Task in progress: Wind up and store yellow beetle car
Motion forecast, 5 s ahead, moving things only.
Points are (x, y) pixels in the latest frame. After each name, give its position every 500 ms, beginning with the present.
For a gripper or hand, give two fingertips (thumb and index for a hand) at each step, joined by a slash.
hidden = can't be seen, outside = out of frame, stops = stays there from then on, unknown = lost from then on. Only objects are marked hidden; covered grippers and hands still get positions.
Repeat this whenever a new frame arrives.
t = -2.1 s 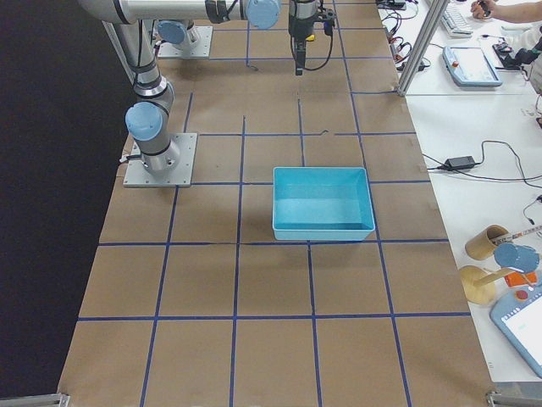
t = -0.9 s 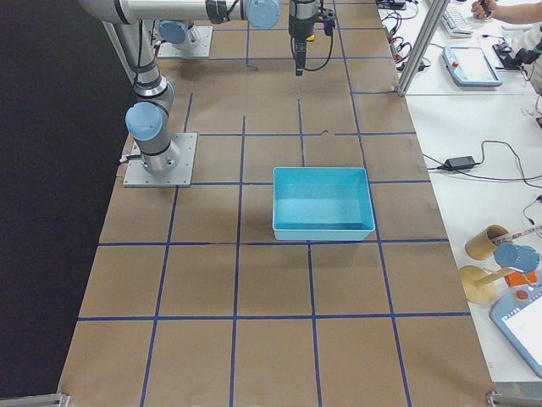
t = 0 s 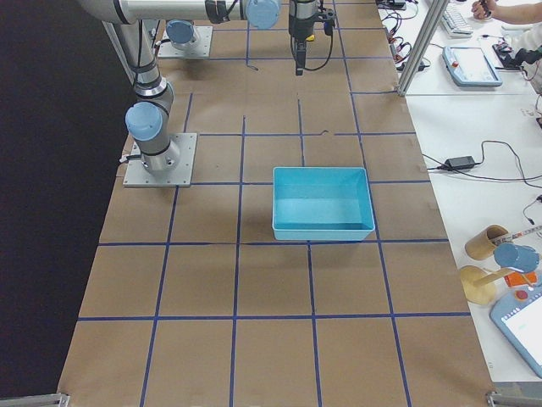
yellow beetle toy car: (310, 37) (310, 37) (310, 37) (310, 37) (312, 38) (314, 39) (315, 42) (314, 50) stops
robot's left gripper: outside/(297, 2) (320, 14)/(303, 14) (319, 25)/(302, 25) (317, 30)/(301, 29) (314, 32)/(304, 32) (316, 29)/(308, 29) (318, 42)/(310, 42) (317, 52)/(309, 52) stops

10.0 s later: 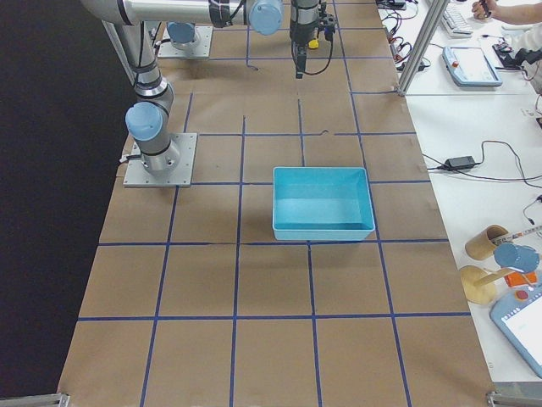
yellow beetle toy car: (313, 42) (313, 39) (313, 38) (313, 37) (313, 36) (313, 36) hidden hidden hidden hidden (315, 88)
robot's left gripper: (316, 40)/(308, 40) (316, 38)/(308, 38) (315, 37)/(308, 37) (315, 37)/(308, 36) (314, 35)/(307, 34) (314, 35)/(307, 34) (315, 34)/(307, 34) (314, 32)/(307, 32) (314, 32)/(306, 32) (318, 27)/(307, 27) (320, 11)/(303, 14)

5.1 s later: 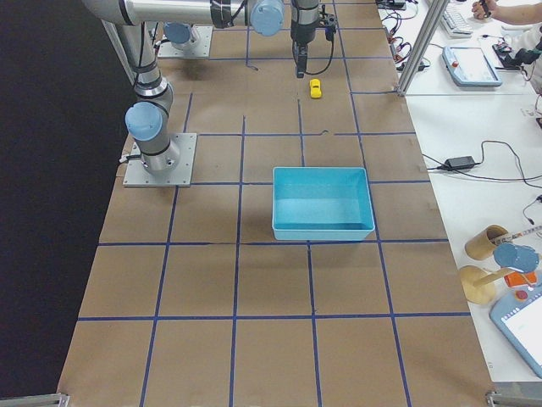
yellow beetle toy car: (315, 88) (319, 121) (324, 153) (325, 163) stops
human hand: (478, 8)/(473, 13) (478, 8)/(473, 13) (478, 8)/(473, 13) (481, 7)/(476, 11) (484, 5)/(478, 7) outside outside outside outside outside (484, 28)/(475, 27)
robot's left gripper: (317, 4)/(300, 9) outside outside stops
robot's right gripper: (300, 61)/(300, 78) (300, 61)/(300, 79) (300, 61)/(301, 78) (304, 63)/(309, 80) (309, 79)/(325, 95) (305, 114)/(329, 123) (310, 136)/(334, 138) (314, 152)/(336, 150) (316, 158)/(338, 155) (316, 160)/(337, 158) (319, 161)/(330, 161)

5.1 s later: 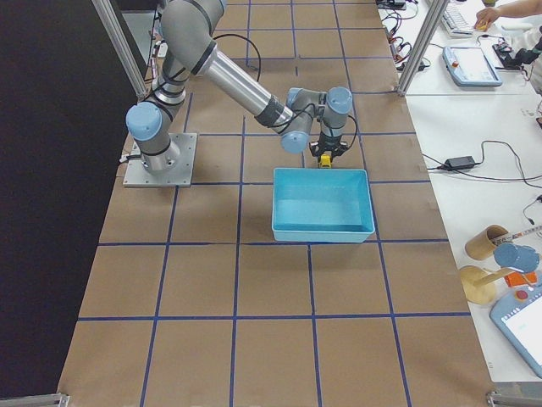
yellow beetle toy car: (325, 162) (339, 146) (342, 146) (338, 164) (335, 182) (330, 188) (325, 188) (320, 193) (315, 198) (311, 202) (310, 206)
human hand: (484, 28)/(475, 27) (487, 26)/(478, 27) (486, 25)/(478, 26) (486, 23)/(477, 23) (485, 22)/(475, 20) (486, 21)/(477, 20) (488, 21)/(478, 20) (489, 16)/(481, 15) (491, 11)/(484, 9) (492, 7)/(486, 4) (492, 6)/(486, 4)
robot's right gripper: (319, 161)/(330, 161) (332, 144)/(343, 144) (344, 119)/(356, 120) (341, 142)/(354, 143) (328, 176)/(341, 176) (329, 174)/(341, 179) (330, 180)/(338, 189) (331, 185)/(333, 196) (326, 192)/(326, 202) (319, 198)/(319, 207) (317, 193)/(318, 208)

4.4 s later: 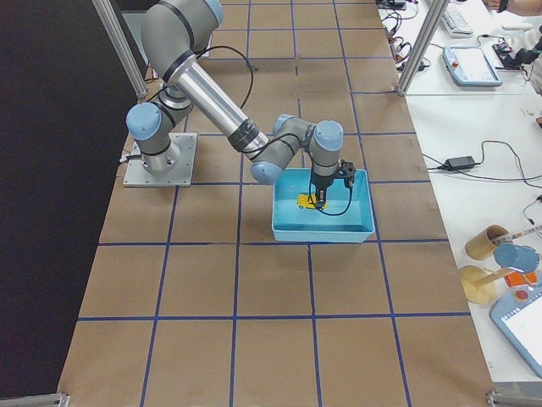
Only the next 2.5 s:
robot's right gripper: (319, 197)/(319, 207) (317, 195)/(318, 208) (322, 178)/(324, 199) (331, 118)/(333, 138) (314, 70)/(313, 88) (306, 61)/(305, 78)

